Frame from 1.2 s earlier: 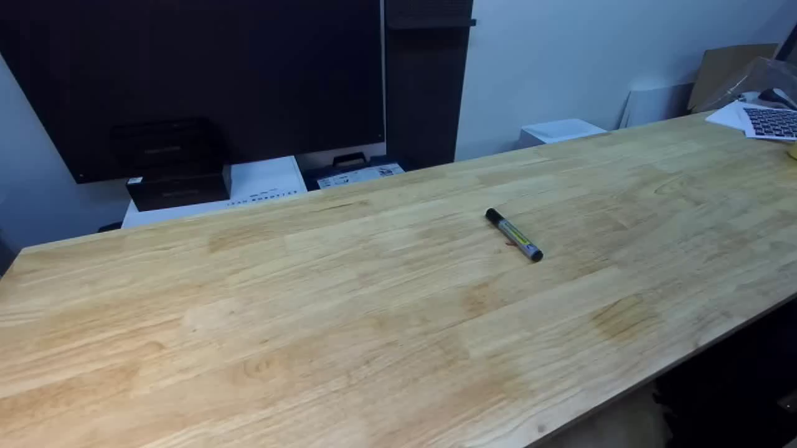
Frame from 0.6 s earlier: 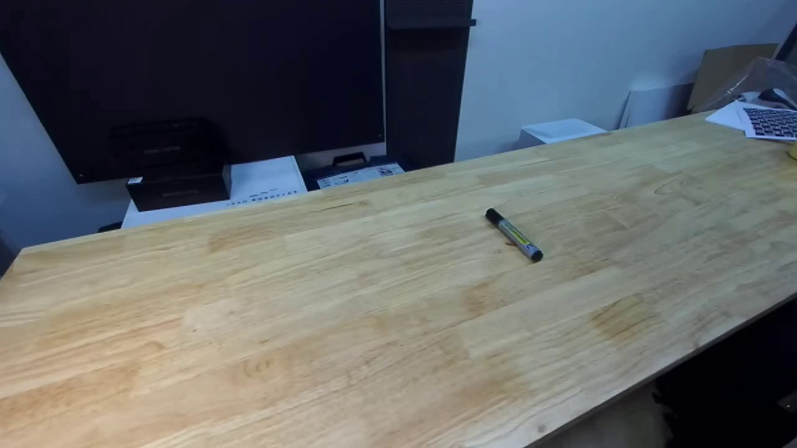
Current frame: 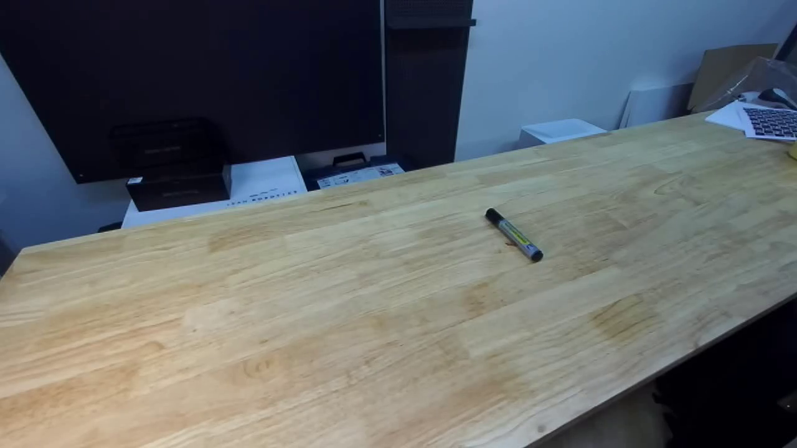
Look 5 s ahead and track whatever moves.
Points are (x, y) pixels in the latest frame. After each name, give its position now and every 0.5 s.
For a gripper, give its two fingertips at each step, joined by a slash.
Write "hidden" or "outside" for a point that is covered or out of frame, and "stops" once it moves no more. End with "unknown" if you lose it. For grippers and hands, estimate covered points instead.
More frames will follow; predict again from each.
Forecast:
grey marker with black cap: (514, 235) (514, 235) (514, 235) (514, 235) (514, 235) (514, 235) (514, 235) (514, 235) (513, 234) (524, 223) (591, 190)
gripper: outside outside (666, 88)/(600, 91) (660, 99)/(595, 103) (618, 175)/(570, 186) (588, 208)/(550, 227) (540, 205)/(500, 222) (529, 219)/(493, 231) (516, 230)/(501, 235) (512, 217)/(502, 219) (568, 164)/(558, 166)

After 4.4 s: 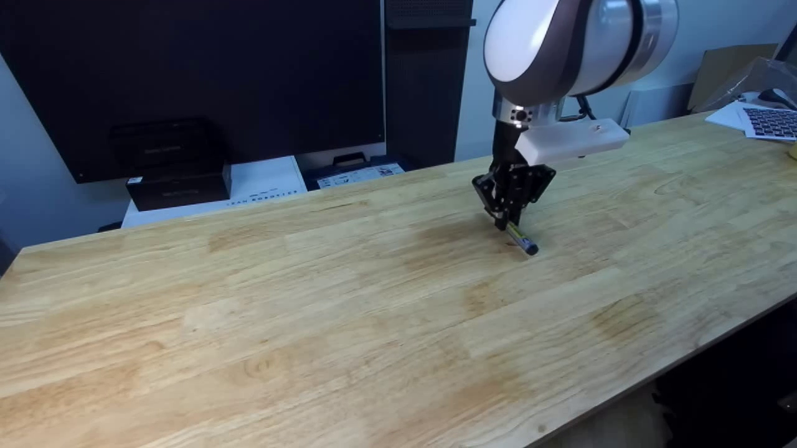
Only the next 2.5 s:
grey marker with black cap: (511, 229) (577, 197) (644, 164) (676, 178) (648, 185) (631, 189)
gripper: (510, 225)/(501, 227) (552, 171)/(541, 173) (639, 163)/(630, 166) (673, 176)/(666, 181) (641, 184)/(633, 188) (633, 182)/(614, 191)

